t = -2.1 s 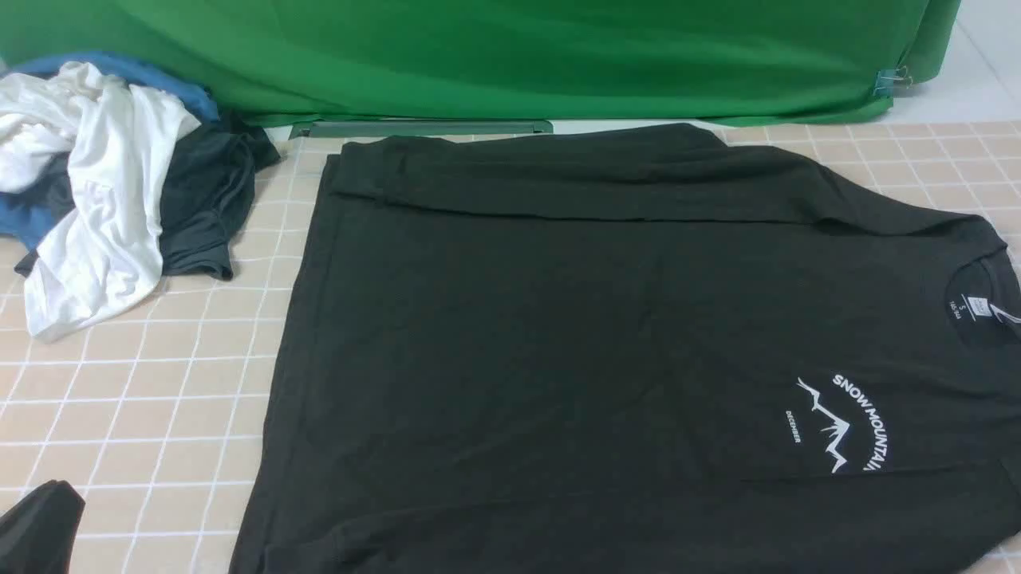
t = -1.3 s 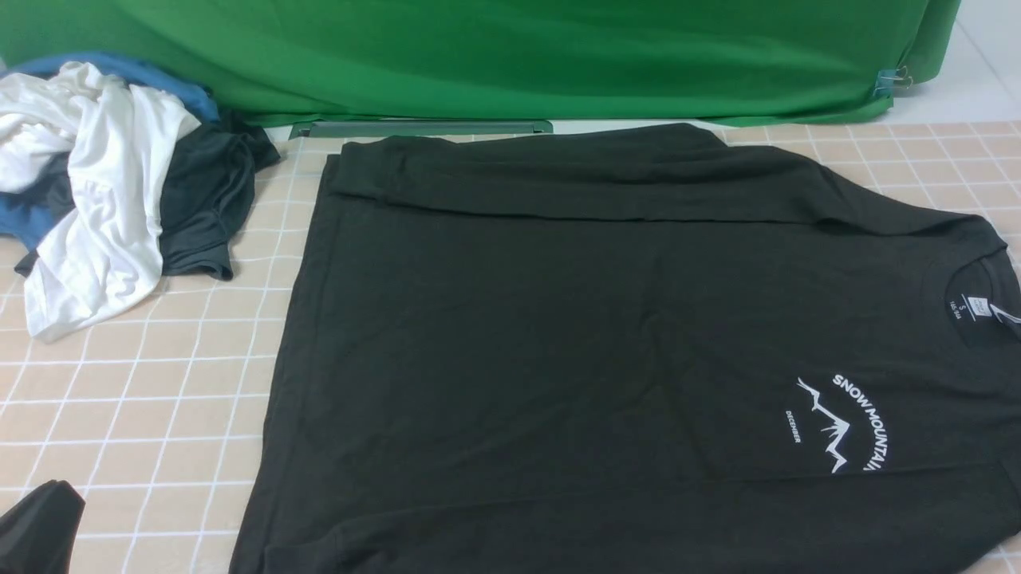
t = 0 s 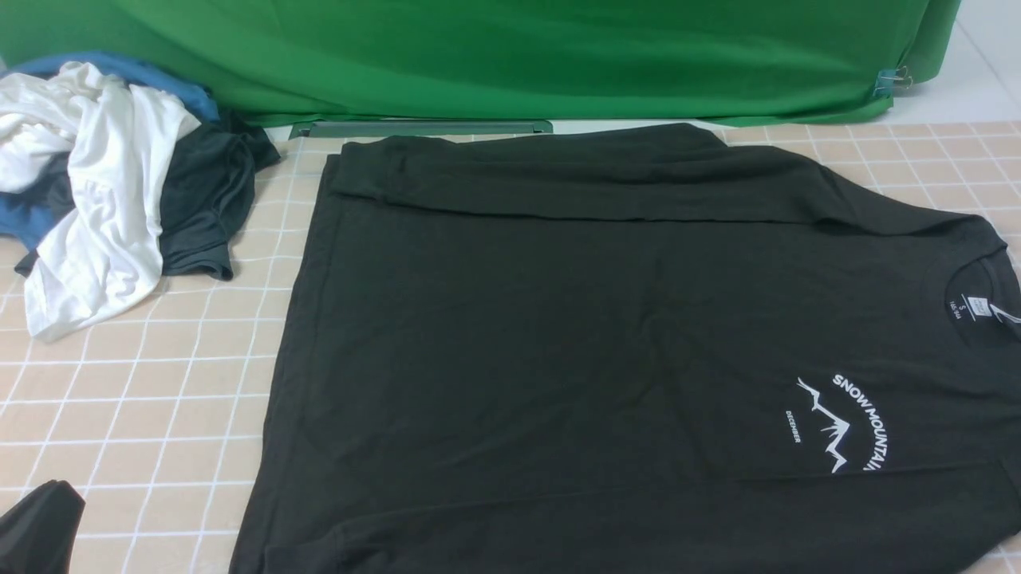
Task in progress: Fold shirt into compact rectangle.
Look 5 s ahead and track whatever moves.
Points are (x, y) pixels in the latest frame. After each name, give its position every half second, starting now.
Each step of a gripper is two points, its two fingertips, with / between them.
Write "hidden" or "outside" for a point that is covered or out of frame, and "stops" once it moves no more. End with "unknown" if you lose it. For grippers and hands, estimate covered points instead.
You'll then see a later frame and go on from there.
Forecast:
robot's left gripper: (56, 492)/(59, 492) (81, 486)/(82, 485) (91, 465)/(90, 463) (89, 374)/(91, 372) outside outside outside (290, 571)/(340, 564) (288, 550)/(337, 544) outside/(322, 567) outside/(347, 566)

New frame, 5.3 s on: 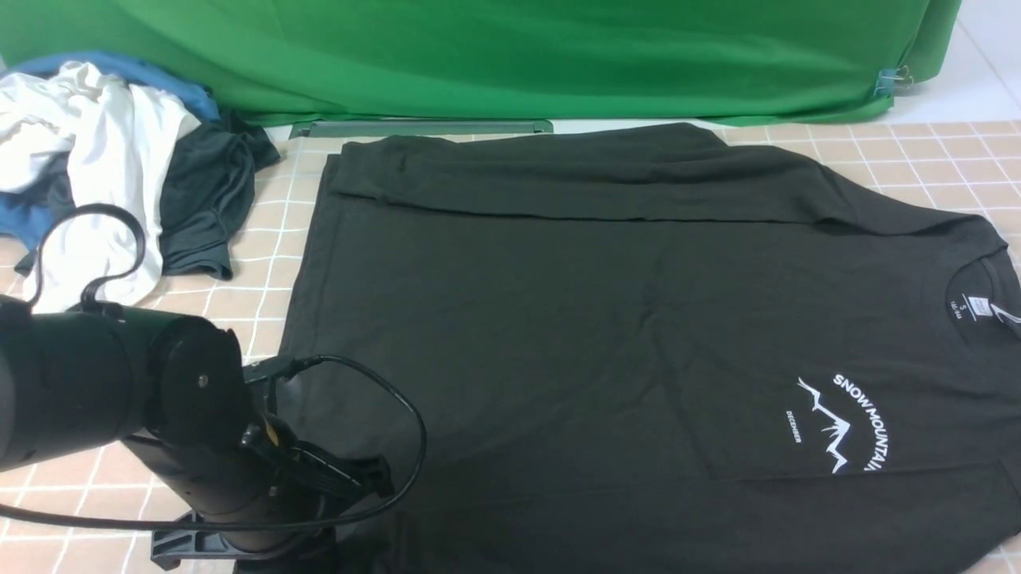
dark long-sleeve shirt: (625, 364) (624, 361) (614, 352) (608, 346) stops
robot's left gripper: (333, 564)/(340, 562) (340, 428)/(348, 426) (311, 216)/(317, 214) (353, 256)/(359, 255) (299, 212)/(331, 207) (318, 145)/(366, 114) (396, 197)/(423, 173) (398, 191)/(422, 169) (401, 196)/(421, 172) (394, 189)/(413, 165) (399, 182)/(400, 179)

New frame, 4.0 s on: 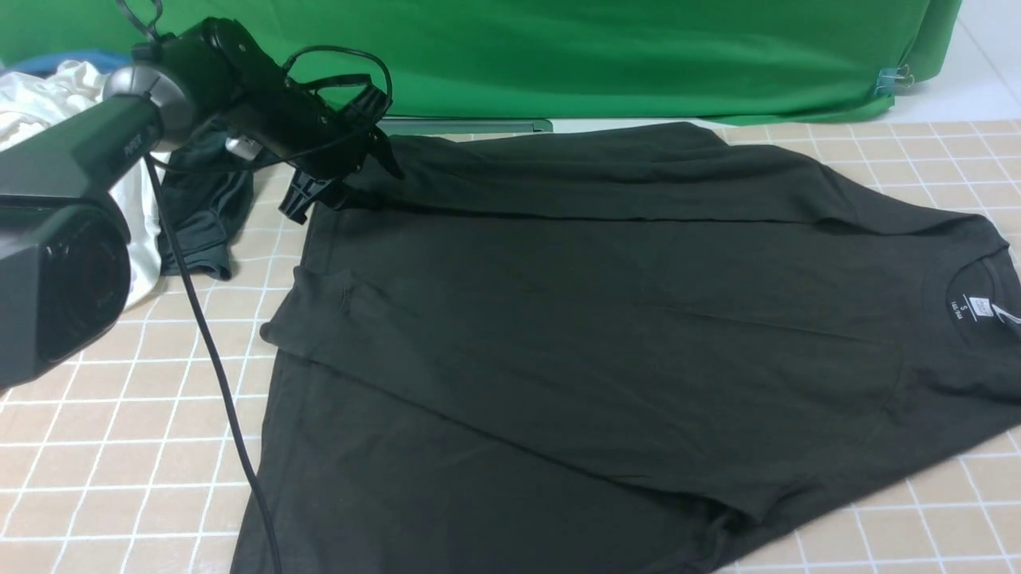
robot's left gripper: (401, 196)/(421, 172) (394, 189)/(413, 165) (399, 182)/(400, 179) (414, 129)/(416, 128) (381, 188)/(384, 187) (368, 363)/(374, 361) (311, 381)/(377, 369) (364, 392)/(420, 376) (298, 390)/(363, 379) outside outside/(306, 562)

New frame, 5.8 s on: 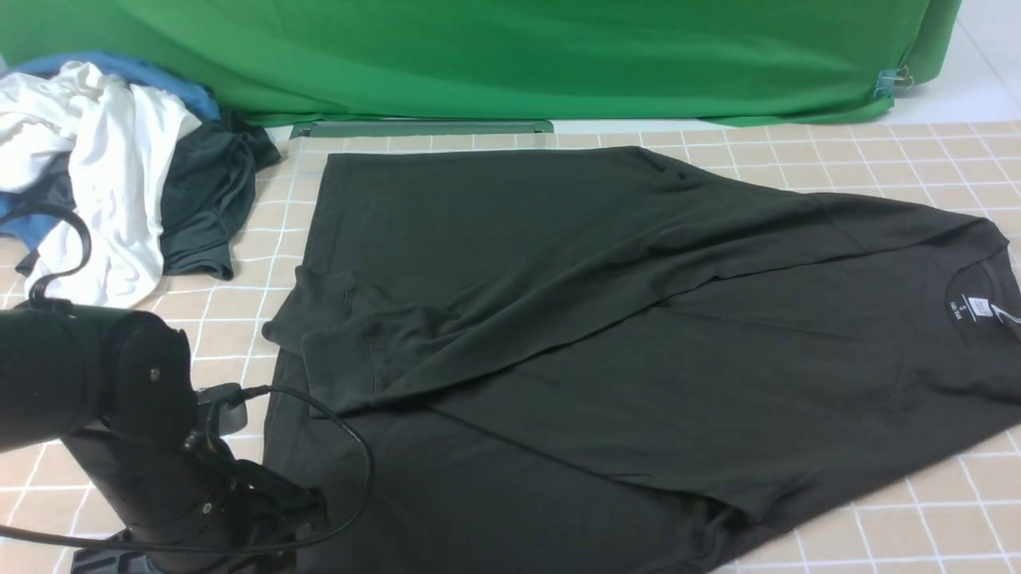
dark long-sleeve shirt: (605, 357) (605, 357) (605, 357) (605, 357) (605, 357) (605, 357) (623, 382) (635, 395) stops
robot's left gripper: outside outside (233, 569)/(237, 568) (229, 560)/(234, 559) (229, 558)/(233, 558) (230, 556)/(235, 556) outside (224, 553)/(229, 552) (237, 545)/(242, 544) (238, 544)/(243, 543) (240, 537)/(245, 536)
robot's right gripper: outside outside (975, 441)/(995, 441) (1001, 441)/outside (908, 429)/(966, 448) (930, 435)/(940, 437) outside (1015, 486)/outside outside outside outside

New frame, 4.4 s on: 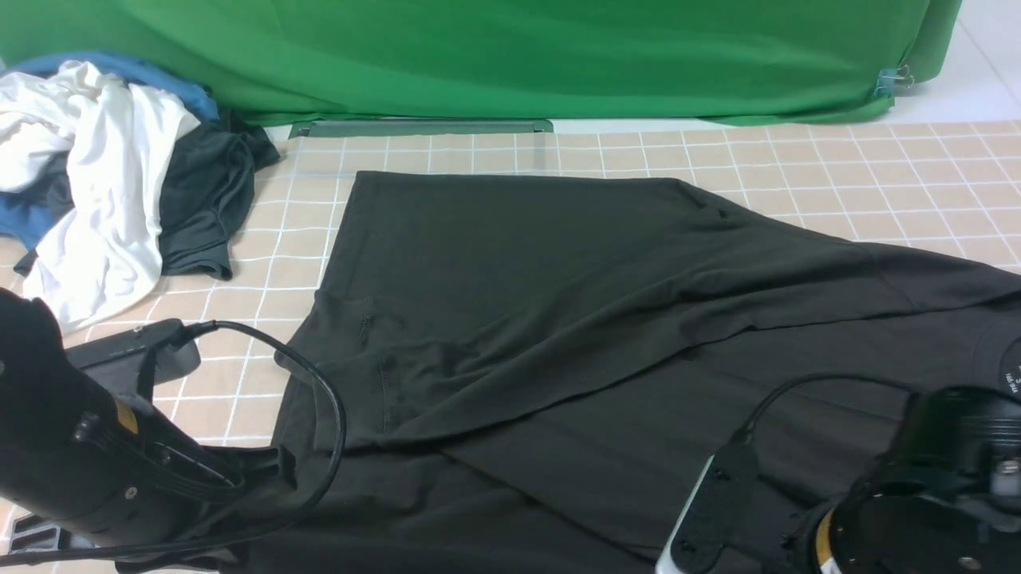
dark long-sleeve shirt: (635, 395) (635, 395) (635, 395) (635, 395) (635, 395) (635, 395) (635, 395) (639, 402) (648, 418) (653, 366) (642, 320)
robot's left gripper: (238, 544)/(243, 543) (237, 542)/(242, 541) (246, 531)/(250, 530) outside (240, 571)/(245, 570) (242, 568)/(247, 567) (244, 564)/(249, 563) outside (247, 560)/(252, 559) (319, 290)/(323, 289) (374, 172)/(377, 171)
robot's right gripper: outside outside outside outside outside outside outside outside outside (822, 375)/(828, 371) (769, 249)/(774, 246)

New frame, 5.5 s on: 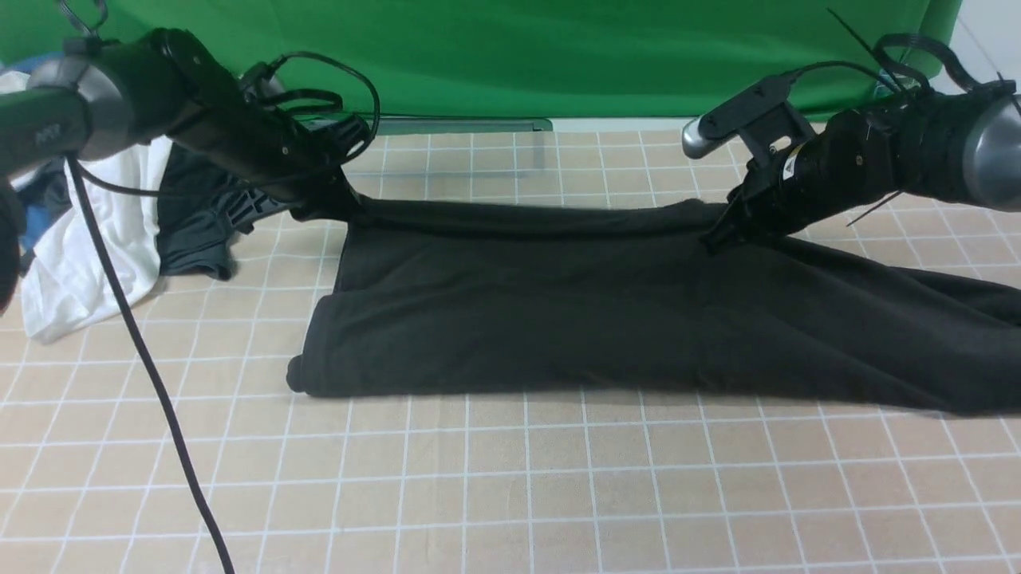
robot's left gripper: (375, 206)/(378, 205) (336, 157)/(367, 135) (372, 187)/(378, 183) (374, 171)/(376, 170) (351, 123)/(352, 123) (343, 129)/(344, 129) stops
robot's right gripper: (733, 233)/(743, 228) (747, 203)/(749, 202) (654, 286)/(657, 285) (658, 179)/(660, 179) (971, 126)/(974, 126) outside outside outside outside outside outside

